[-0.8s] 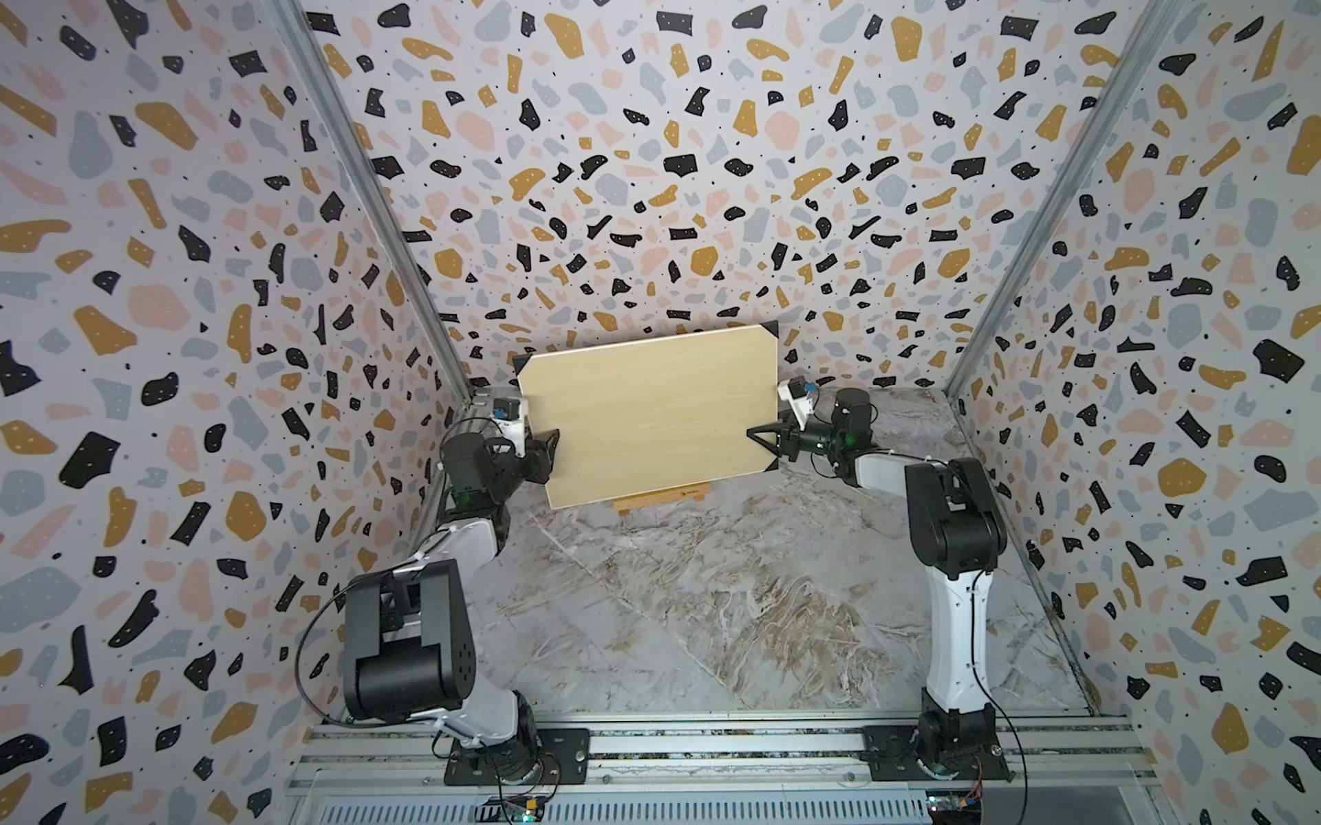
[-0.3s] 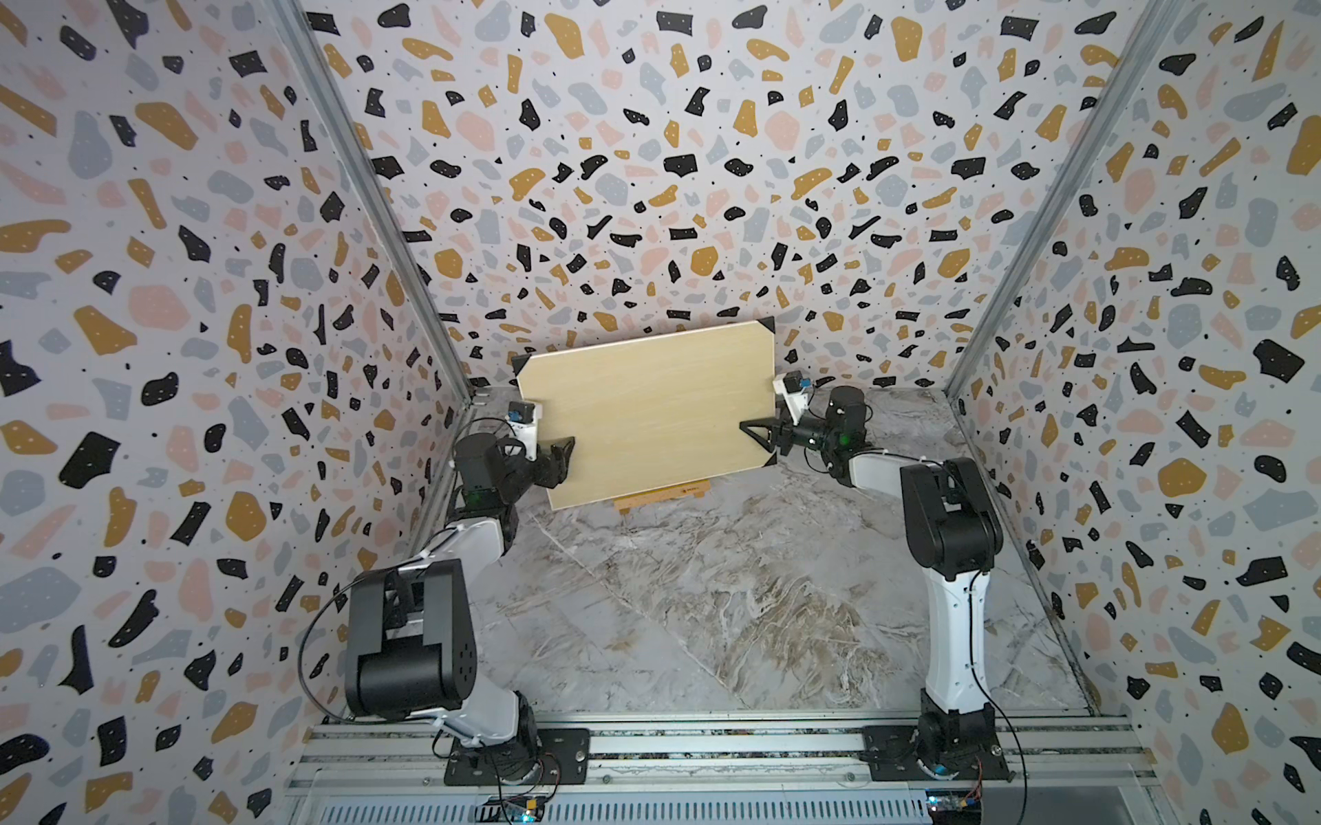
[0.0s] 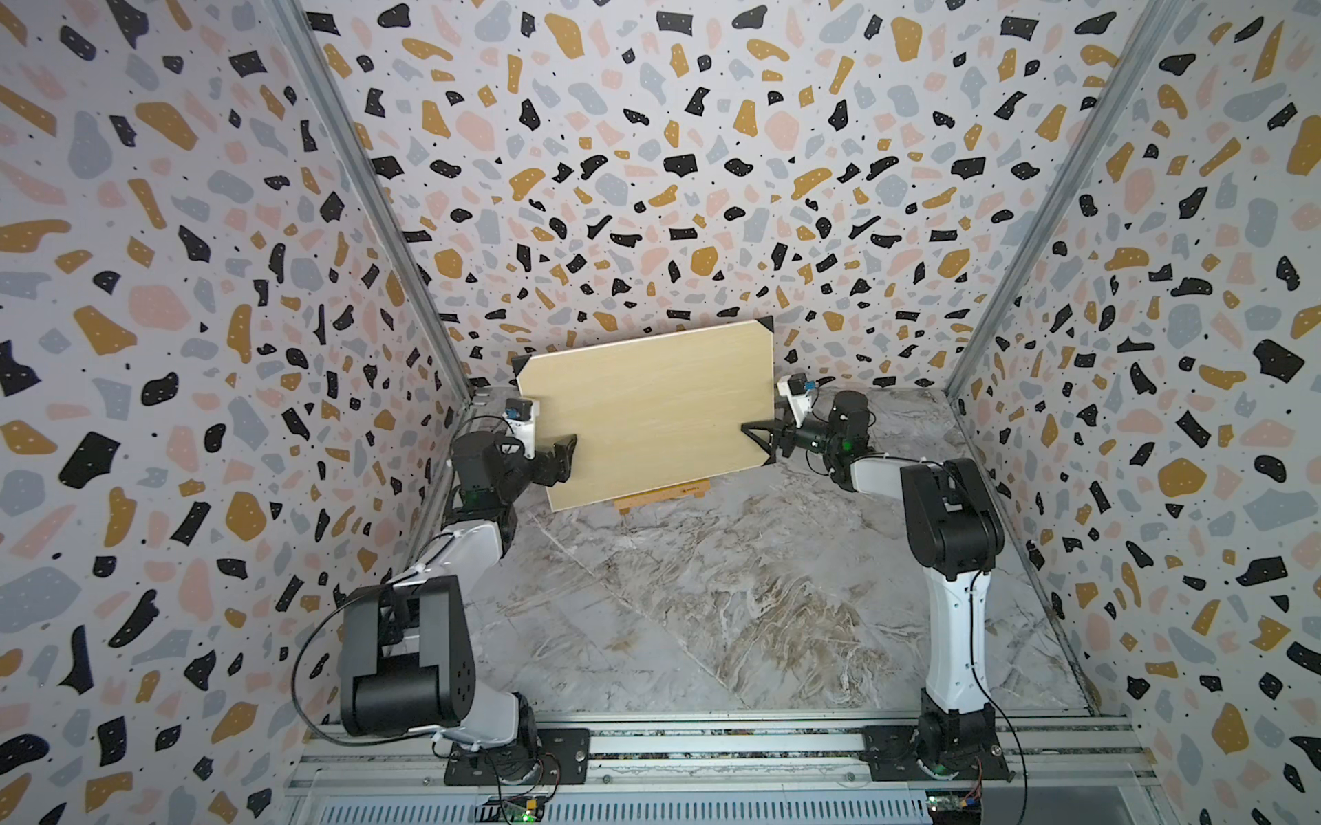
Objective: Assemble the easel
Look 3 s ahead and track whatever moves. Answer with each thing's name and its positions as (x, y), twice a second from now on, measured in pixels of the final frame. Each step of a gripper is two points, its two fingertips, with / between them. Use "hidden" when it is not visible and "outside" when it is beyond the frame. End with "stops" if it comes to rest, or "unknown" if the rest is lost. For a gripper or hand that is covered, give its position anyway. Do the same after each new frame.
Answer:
left gripper: (578, 435)/(568, 437) (572, 441)/(561, 443) (572, 443)/(561, 445) (559, 452)/(547, 456) (544, 490)/(531, 493) (547, 519)/(535, 520) (564, 521)/(552, 523)
right gripper: (741, 429)/(743, 423) (737, 429)/(741, 425) (731, 433)/(735, 429) (766, 423)/(772, 417) (819, 425)/(824, 419) (859, 488)/(866, 481) (859, 519)/(865, 508)

